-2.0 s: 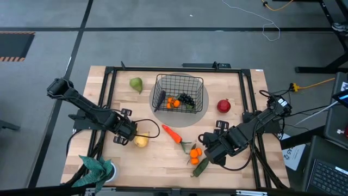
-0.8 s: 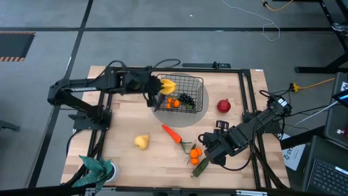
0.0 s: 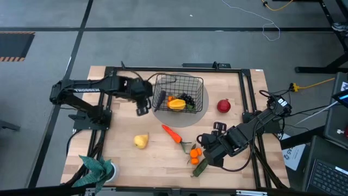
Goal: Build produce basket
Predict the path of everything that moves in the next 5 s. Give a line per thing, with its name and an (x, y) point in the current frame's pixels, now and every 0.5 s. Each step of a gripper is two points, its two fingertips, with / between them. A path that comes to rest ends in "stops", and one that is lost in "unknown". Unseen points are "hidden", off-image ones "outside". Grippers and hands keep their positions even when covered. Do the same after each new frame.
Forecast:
green cucumber: (201, 167) (201, 167) hidden hidden hidden hidden (200, 158) (201, 148) (201, 133) (198, 124) (195, 113)
robot's left gripper: (146, 96)/(148, 102) (130, 115)/(131, 120) (131, 112)/(132, 117) (136, 113)/(137, 118) (137, 113)/(139, 118) (138, 112)/(139, 118) (139, 110)/(140, 115) (141, 110)/(142, 115) stops
robot's right gripper: (210, 149)/(211, 141) (208, 152)/(208, 145) (207, 167)/(204, 160) (205, 170)/(202, 164) (202, 173)/(199, 167) (201, 169)/(200, 168) (199, 166)/(198, 164) (203, 147)/(203, 145) (203, 133)/(202, 131) (200, 124)/(200, 122) (198, 113)/(197, 111)

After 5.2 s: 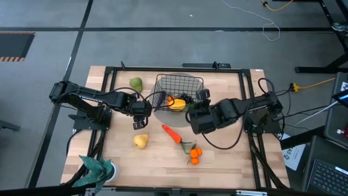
green cucumber: (194, 108) hidden (176, 82) (174, 84) (175, 90) stops
red pomegranate: hidden (223, 106) (223, 106) (223, 106) (223, 106) (223, 106) (223, 106) (223, 106) (223, 111) (220, 117) (216, 121)
robot's right gripper: (197, 108)/(197, 107) (186, 109)/(186, 107) (179, 88)/(178, 86) (176, 86)/(176, 80) (184, 90)/(185, 84) (197, 89)/(199, 82) (216, 85)/(222, 79) (230, 92)/(236, 89) (226, 102)/(232, 100) (227, 114)/(233, 111) (227, 120)/(232, 116)

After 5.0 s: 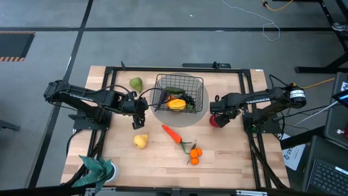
red pomegranate: (216, 121) (213, 122) (213, 122) (212, 122) (211, 122) (210, 121) stops
robot's right gripper: (227, 120)/(232, 116) (219, 118)/(224, 115) (226, 118)/(231, 114) (232, 128)/(237, 124) (221, 129)/(225, 124) (220, 129)/(223, 123) (218, 122)/(222, 118) (221, 122)/(226, 118) (218, 133)/(221, 128) (216, 131)/(219, 125) (217, 129)/(220, 124)

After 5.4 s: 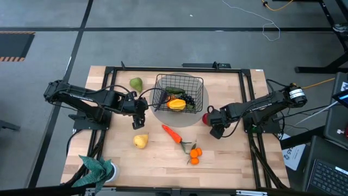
red pomegranate: (209, 119) (209, 119) (209, 119) (209, 119) (209, 119) (209, 119) (208, 119) (210, 115) (212, 112) (212, 96) (210, 85)
robot's right gripper: (218, 129)/(222, 124) (222, 130)/(226, 124) (218, 128)/(221, 120) (216, 126)/(219, 118) (215, 126)/(218, 118) (216, 124)/(218, 119) (215, 124)/(216, 120) (215, 122)/(215, 121) (217, 119)/(217, 119) (221, 96)/(221, 96) (214, 92)/(214, 92)

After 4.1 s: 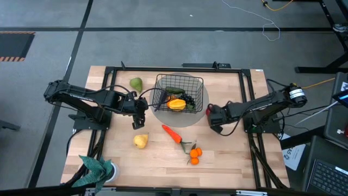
red pomegranate: (213, 112) (211, 93) (209, 85) (203, 86) (195, 90) (192, 93) (192, 90) stops
robot's right gripper: (220, 117)/(220, 117) (219, 93)/(219, 93) (213, 92)/(213, 92) (208, 92)/(208, 92) (199, 96)/(200, 96) (193, 98)/(197, 94) (193, 138)/(193, 133) (190, 146)/(190, 141) (183, 146)/(183, 141) stops

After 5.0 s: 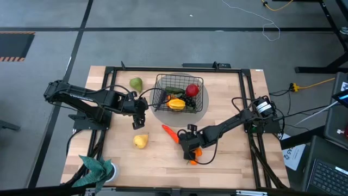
orange carrot: (173, 134) (172, 134) (172, 130) (171, 126) (171, 113) (172, 97) stops
tangerine cluster with leaf: (195, 155) (195, 155) (195, 155) (195, 155) (195, 155) (195, 155) (195, 155) (195, 155) (195, 155) (193, 147) (191, 138)
robot's right gripper: (183, 145)/(184, 140) (181, 142)/(182, 139) (179, 139)/(179, 139) (175, 130)/(175, 130) (185, 104)/(185, 104) (188, 83)/(188, 83) (177, 85)/(179, 82) (196, 94)/(198, 89) (200, 131)/(201, 125) (194, 162)/(194, 156) (196, 161)/(196, 156)

